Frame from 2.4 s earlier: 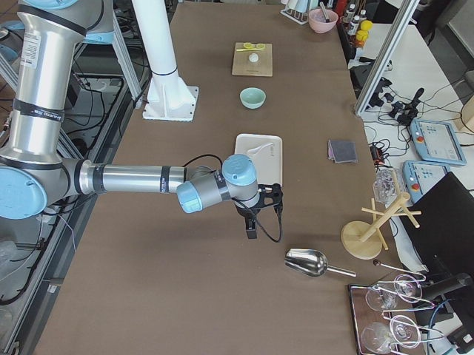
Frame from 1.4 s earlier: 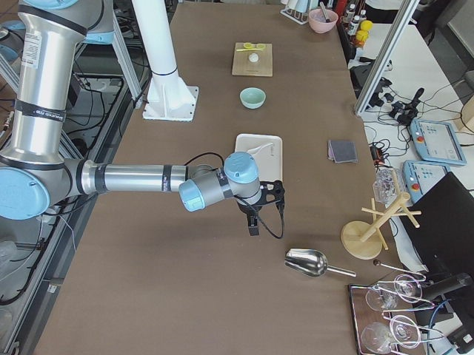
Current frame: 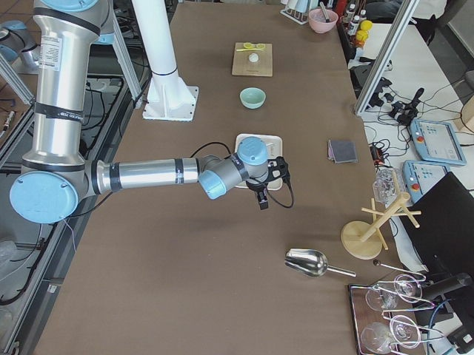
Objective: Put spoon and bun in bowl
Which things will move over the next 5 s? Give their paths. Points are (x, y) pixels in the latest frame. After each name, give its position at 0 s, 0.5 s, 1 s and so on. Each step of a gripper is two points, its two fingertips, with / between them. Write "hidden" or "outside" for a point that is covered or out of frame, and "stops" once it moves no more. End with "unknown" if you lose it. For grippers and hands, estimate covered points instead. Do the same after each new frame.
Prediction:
white spoon: (258, 149) (258, 149) (258, 149) (259, 147) (261, 141) (261, 126) (260, 101) (261, 89) (266, 93) (273, 104) (273, 104)
left gripper: (264, 209)/(263, 204) (264, 187)/(263, 182) (264, 166)/(262, 160) (265, 151)/(263, 146) (266, 143)/(264, 140) (264, 128)/(263, 125) (258, 104)/(258, 101) (256, 92)/(256, 89) (257, 94)/(258, 91) (261, 100)/(263, 96) (260, 96)/(263, 92)
right gripper: outside outside outside outside outside outside (265, 43)/(265, 40) (263, 45)/(263, 42) (258, 51)/(258, 48) (251, 58)/(252, 54) (252, 58)/(252, 55)

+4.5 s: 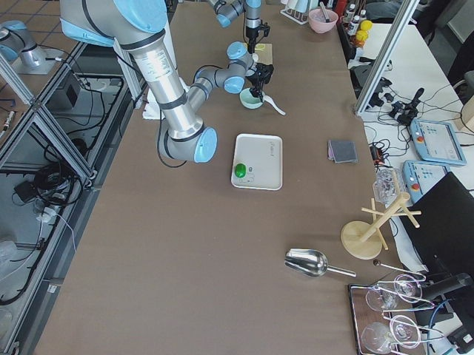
white bun: (253, 57) hidden hidden hidden hidden hidden hidden (254, 100) stops
left gripper: (261, 100)/(263, 96) (260, 96)/(263, 92) (261, 110)/(263, 106) (263, 128)/(263, 123) (263, 146)/(263, 142) (262, 169)/(262, 164) (261, 191)/(260, 186) (260, 213)/(259, 208) (260, 231)/(259, 226) (259, 249)/(259, 244) (258, 254)/(258, 249)
right gripper: (251, 58)/(252, 54) (252, 58)/(252, 55) (251, 64)/(251, 61) (249, 71)/(250, 67) (250, 69)/(251, 65) (255, 48)/(256, 45) (260, 28)/(261, 24) (264, 12)/(264, 9) outside outside outside

